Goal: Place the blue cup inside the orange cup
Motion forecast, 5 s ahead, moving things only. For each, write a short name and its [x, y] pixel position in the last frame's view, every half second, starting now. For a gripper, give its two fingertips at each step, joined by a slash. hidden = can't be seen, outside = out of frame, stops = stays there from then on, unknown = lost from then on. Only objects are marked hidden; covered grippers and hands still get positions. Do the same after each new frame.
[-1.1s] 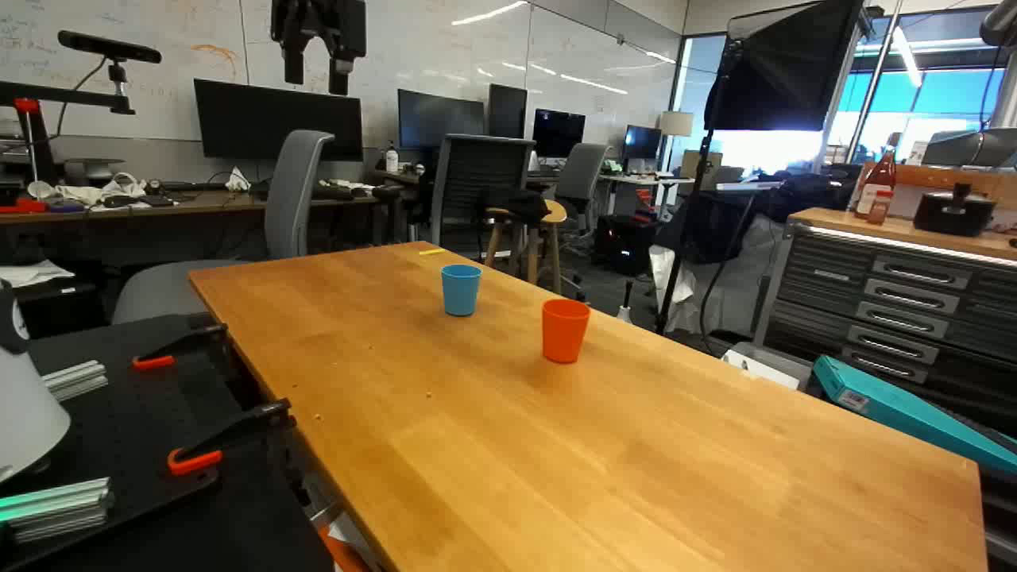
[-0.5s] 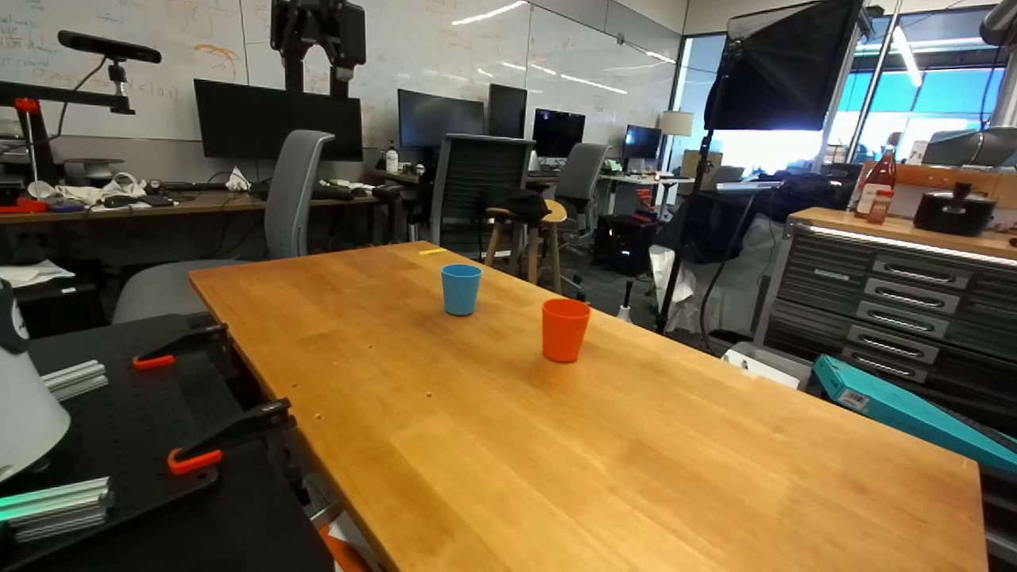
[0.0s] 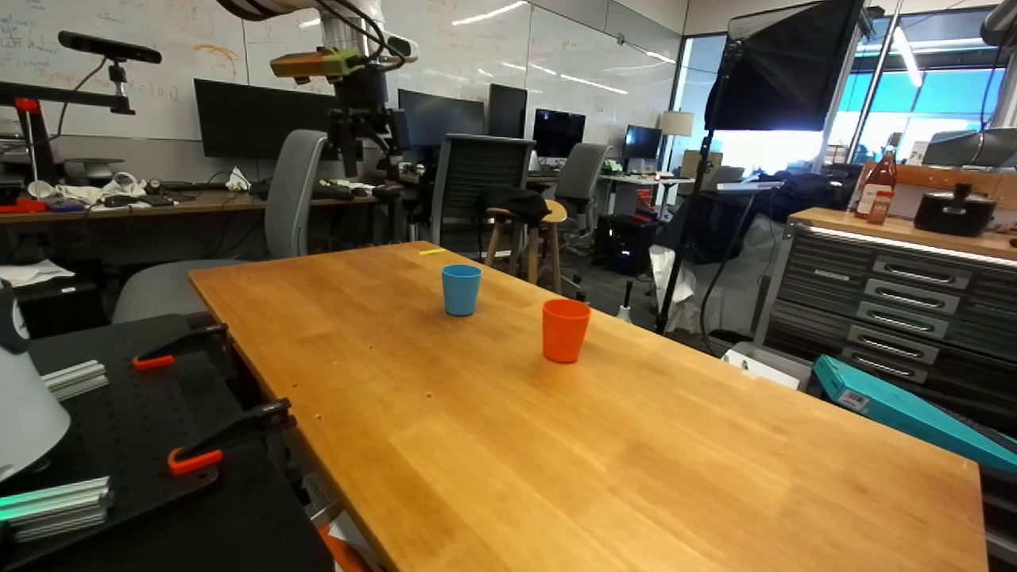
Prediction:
blue cup: [461, 289] [461, 289] [461, 289] [464, 288] [479, 281] [513, 245] [555, 228] [575, 255] [569, 293] [566, 316] [566, 316]
gripper: [394, 181]/[355, 178] [459, 230]/[424, 229] [469, 275]/[437, 272] [467, 282]/[450, 280] [472, 277]/[470, 277] [500, 238]/[498, 238] [553, 214]/[552, 214] [570, 252]/[568, 252] [556, 273]/[554, 273] [564, 266]/[547, 266] [537, 217]/[506, 214]

